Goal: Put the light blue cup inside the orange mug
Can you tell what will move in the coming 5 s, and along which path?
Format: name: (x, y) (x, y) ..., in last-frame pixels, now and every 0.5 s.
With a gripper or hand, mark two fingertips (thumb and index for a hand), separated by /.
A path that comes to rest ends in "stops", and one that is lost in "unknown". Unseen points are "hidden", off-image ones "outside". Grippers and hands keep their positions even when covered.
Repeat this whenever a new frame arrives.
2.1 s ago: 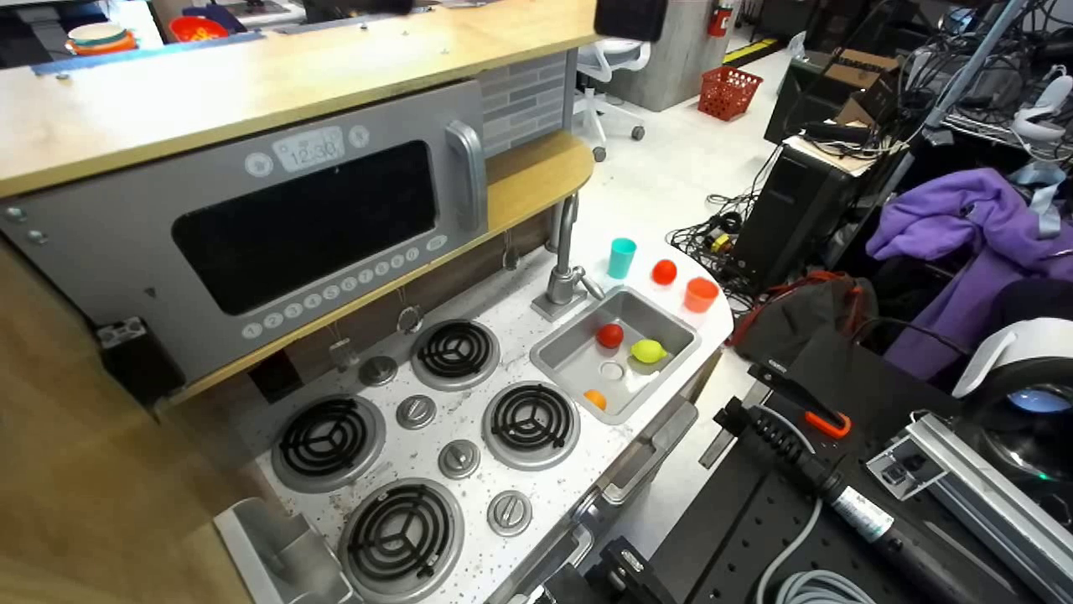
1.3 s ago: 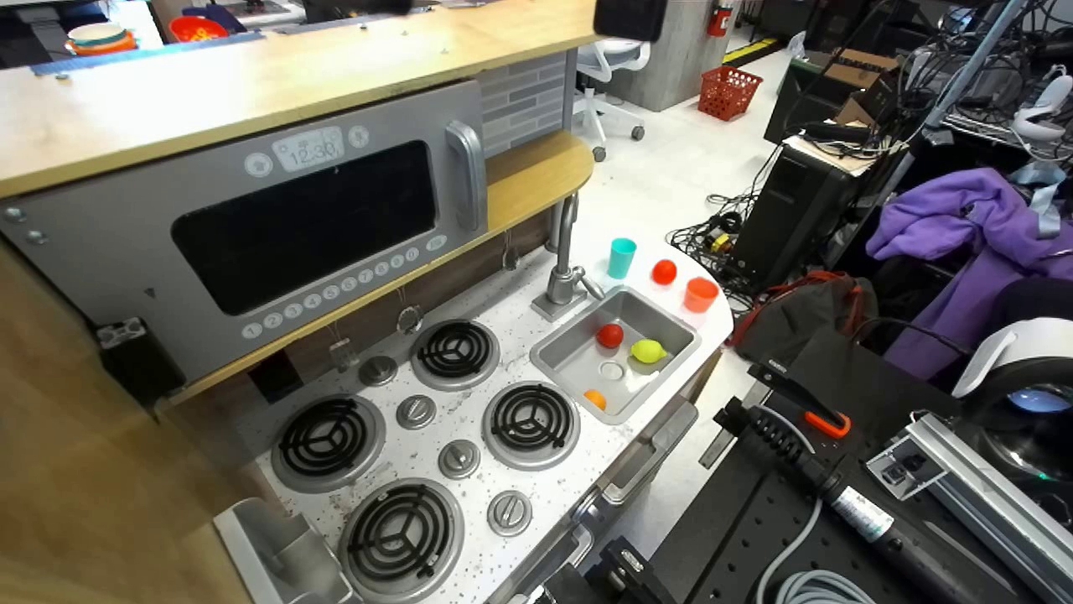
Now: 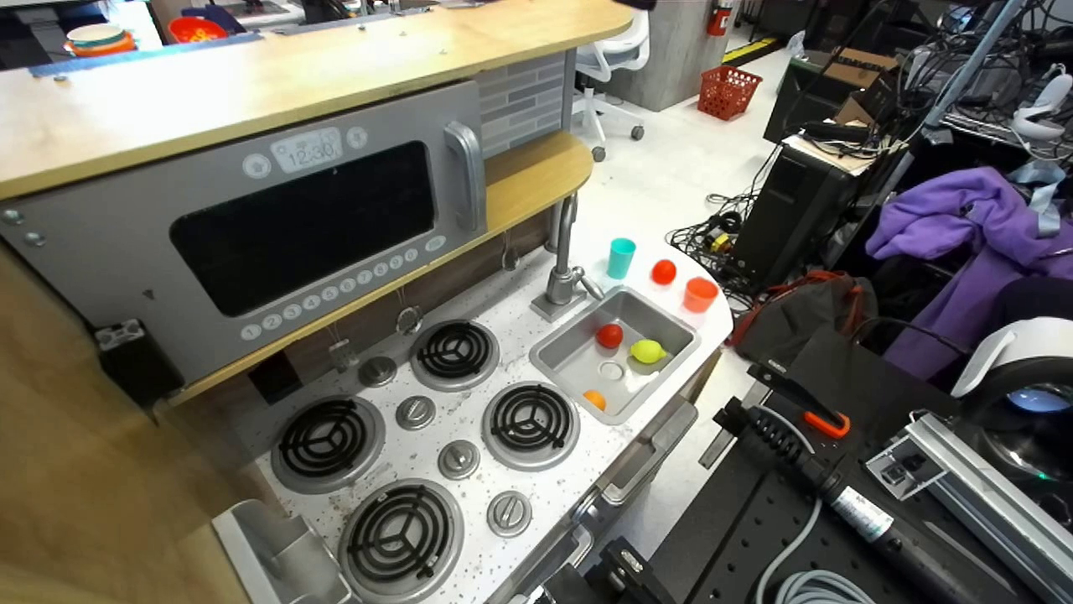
human hand: outside outside outside outside (1070, 215)/(1058, 235) (1044, 227)/(1021, 236) (999, 256)/(970, 256) (964, 276)/(932, 275) (945, 286)/(912, 287) (932, 298)/(898, 301) (921, 310)/(888, 313)
gripper: outside (717, 4)/(631, 6) outside/(658, 3) (736, 24)/(677, 39) (744, 64)/(698, 83) (726, 121)/(691, 144) (714, 158)/(683, 179) (686, 189)/(655, 208) (668, 203)/(638, 221) (663, 214)/(634, 233) (661, 220)/(633, 240)

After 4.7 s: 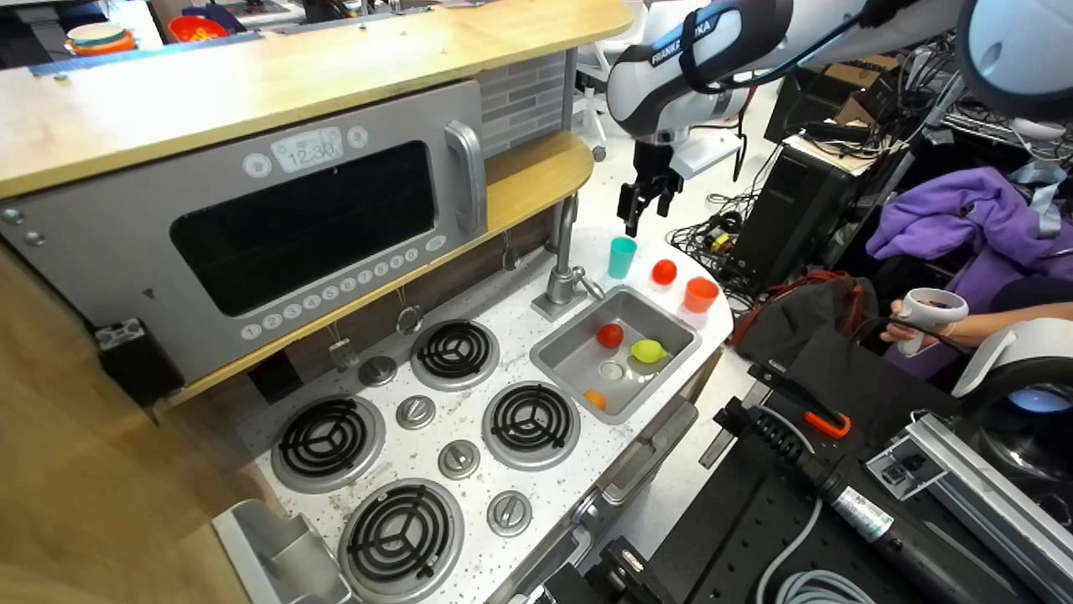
light blue cup: (622, 257) (622, 257) (622, 257) (625, 255) (634, 232) (644, 208) (673, 208) (702, 211) (733, 249) (732, 274) (724, 275)
human hand: (927, 302)/(894, 305) (918, 314)/(885, 316) (910, 320)/(877, 325) (947, 291)/(908, 294) outside outside outside outside outside outside outside
gripper: (662, 217)/(633, 236) (660, 223)/(632, 243) (651, 239)/(628, 257) (638, 247)/(630, 253) (630, 235)/(629, 235) (652, 202)/(651, 202) (678, 189)/(677, 189) (712, 202)/(710, 202) (744, 241)/(743, 242) (740, 265)/(739, 267) (731, 266)/(730, 267)

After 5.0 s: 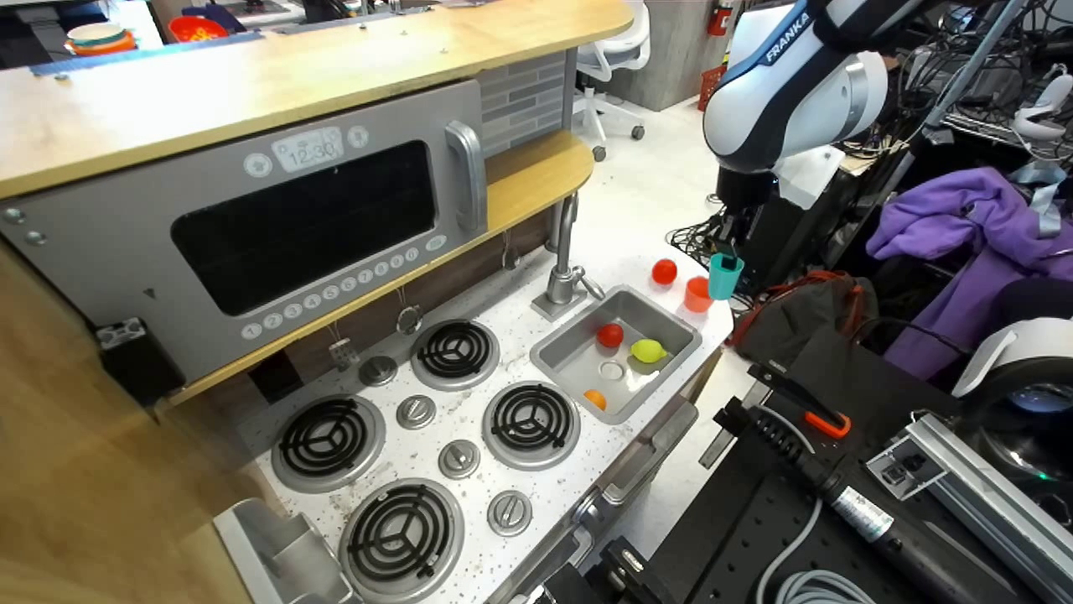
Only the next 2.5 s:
light blue cup: (724, 275) (721, 269) (713, 270) (708, 282) stops
gripper: (731, 266)/(730, 267) (729, 260)/(728, 261) (719, 261)/(718, 262) (715, 275)/(713, 277) (719, 257)/(707, 275) (729, 210)/(708, 239)

